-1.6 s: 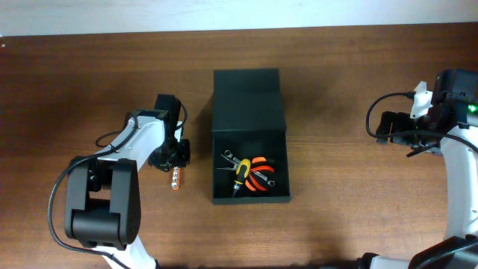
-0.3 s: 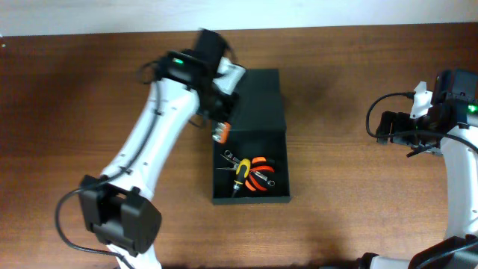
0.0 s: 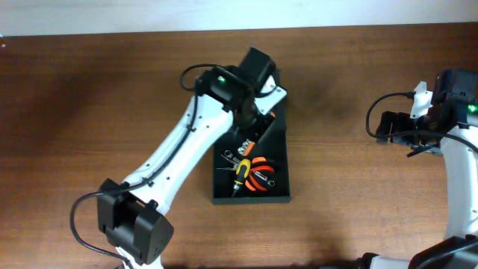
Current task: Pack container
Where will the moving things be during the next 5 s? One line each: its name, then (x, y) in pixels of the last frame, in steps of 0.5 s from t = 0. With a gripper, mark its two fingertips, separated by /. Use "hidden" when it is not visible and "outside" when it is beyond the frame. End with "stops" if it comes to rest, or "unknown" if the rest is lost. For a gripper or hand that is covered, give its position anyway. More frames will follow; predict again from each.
orange socket rail: (258, 134) (261, 151) (264, 165) (264, 166) (268, 171) stops
robot's left gripper: (260, 128)/(263, 130) (261, 150)/(263, 152) (272, 159)/(274, 161) (268, 163)/(270, 165) (266, 158)/(275, 165) (265, 108)/(285, 122) (199, 61)/(236, 67) (159, 65)/(190, 61) (172, 97)/(172, 97) (186, 94)/(186, 94) (199, 115)/(199, 115)
robot's right gripper: (378, 133)/(416, 142) (378, 133)/(416, 142) (378, 133)/(416, 142) (378, 133)/(416, 142) (378, 133)/(416, 142) (378, 133)/(416, 142) (378, 132)/(417, 141) (369, 106)/(403, 114) (351, 117)/(351, 117) (324, 111)/(324, 111) (315, 109)/(315, 109)

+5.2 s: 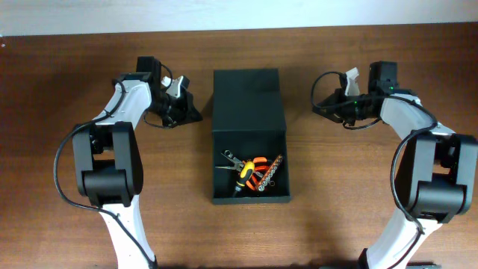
dark box with hinged lid: (250, 137) (250, 137) (250, 137) (250, 137) (249, 133) (247, 129) (246, 124) (250, 119) (254, 124) (256, 150) (255, 164)
robot's left gripper: (203, 117)/(203, 117) (205, 120)/(205, 120) (205, 122)/(205, 122) (216, 125)/(216, 125) (216, 124)/(216, 124) (216, 115)/(216, 115) (217, 109)/(217, 109) (218, 103)/(218, 103) (216, 97)/(216, 97) (216, 114)/(216, 114) (203, 121)/(203, 121)
robot's right gripper: (314, 109)/(314, 109) (298, 111)/(298, 111) (292, 122)/(292, 122) (290, 119)/(290, 119) (278, 117)/(278, 117) (275, 105)/(275, 105) (279, 98)/(279, 98) (283, 89)/(283, 89) (281, 85)/(281, 85) (289, 87)/(289, 87) (306, 99)/(306, 99)

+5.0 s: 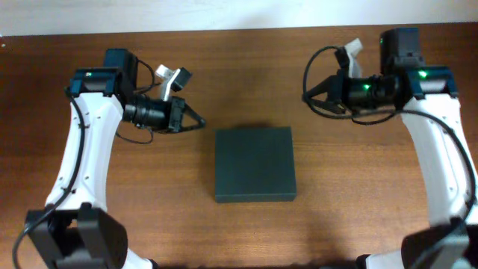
robot's left gripper: (203, 121)/(203, 121) (132, 123)/(132, 123) (127, 160)/(127, 160) (136, 183)/(137, 182) (144, 161)/(156, 157) (139, 170)/(171, 155) stops
robot's right gripper: (306, 99)/(306, 99) (363, 154)/(363, 154) (387, 174)/(388, 174) (389, 203)/(391, 204) (363, 169)/(393, 172) (357, 164)/(400, 170) (352, 162)/(393, 168) (352, 163)/(393, 169) (360, 167)/(403, 173) (370, 179)/(416, 184) (374, 155)/(420, 161)

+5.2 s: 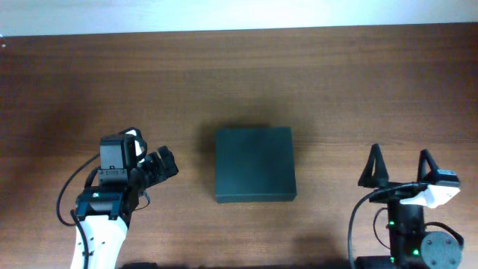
robot's left gripper: (139, 170)/(171, 155) (139, 170)/(171, 155) (139, 170)/(171, 155) (139, 170)/(171, 155) (139, 170)/(171, 155) (139, 170)/(171, 155) (139, 170)/(171, 155) (138, 176)/(171, 161) (120, 142)/(161, 140) (115, 149)/(161, 151) (111, 155)/(158, 157)
robot's right gripper: (375, 145)/(420, 150) (366, 150)/(408, 154) (354, 155)/(392, 160) (346, 160)/(386, 160) stops

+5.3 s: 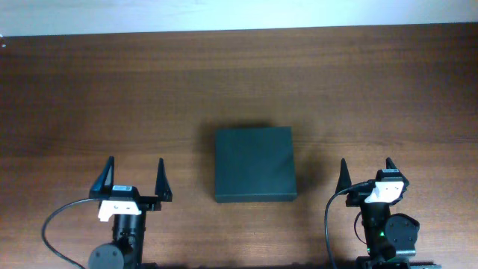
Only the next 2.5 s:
robot's left gripper: (113, 156)/(159, 158) (127, 163)/(168, 164) stops

